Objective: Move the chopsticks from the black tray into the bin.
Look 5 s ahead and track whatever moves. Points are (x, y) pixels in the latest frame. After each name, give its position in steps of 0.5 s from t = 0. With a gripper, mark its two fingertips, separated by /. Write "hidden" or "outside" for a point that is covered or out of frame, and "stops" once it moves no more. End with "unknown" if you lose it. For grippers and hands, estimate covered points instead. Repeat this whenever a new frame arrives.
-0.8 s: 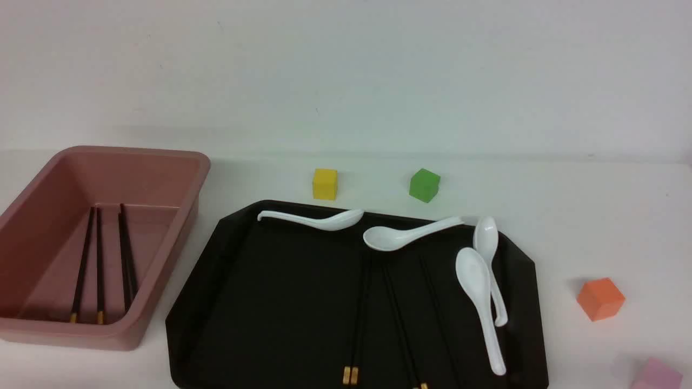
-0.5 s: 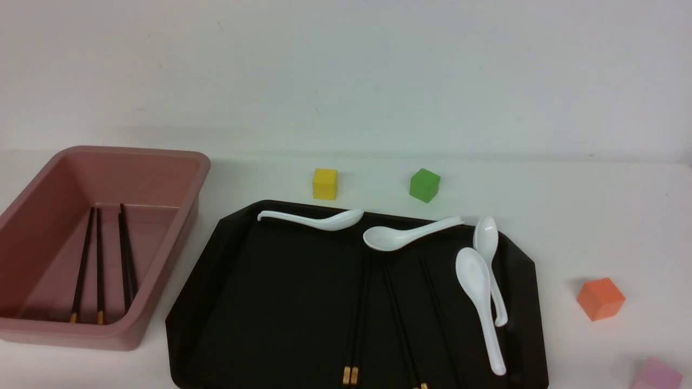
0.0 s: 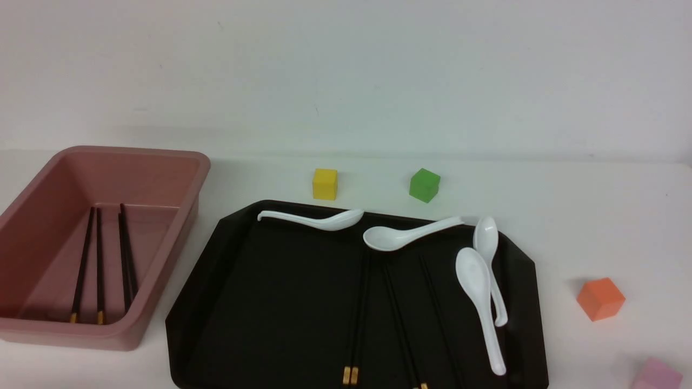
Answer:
pair of black gold-tipped chopsticks: (358, 318) (358, 318) (358, 318) (358, 318) (358, 318) (358, 318) (358, 318) (358, 318) (361, 321) (271, 252) (104, 191)
robot's left gripper: outside outside outside/(64, 383) (120, 264)/(120, 264) (277, 379)/(277, 379) (341, 342)/(355, 342) (342, 322)/(371, 324) (338, 337)/(365, 340) (351, 341)/(361, 342) (320, 273)/(332, 273) (37, 174)/(53, 170)

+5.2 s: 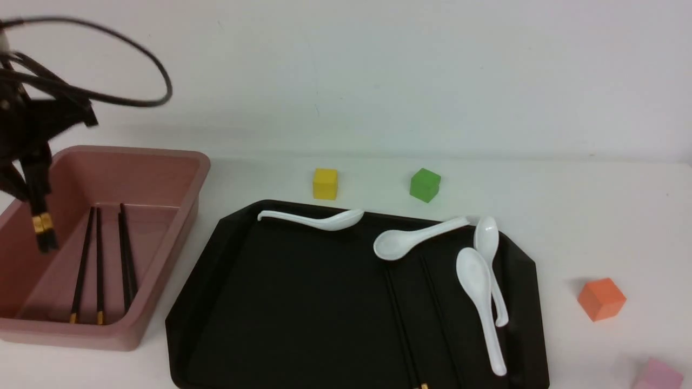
pair of black gold-tipped chopsticks: (33, 182) (61, 214) (88, 246) (102, 267) stops
robot's left gripper: (24, 188)/(39, 184) (87, 239)/(98, 236) (89, 237)/(111, 231) (76, 240)/(76, 240) (73, 331)/(73, 331) (20, 327)/(20, 327) (19, 326)/(19, 326) (19, 329)/(19, 329) outside outside outside

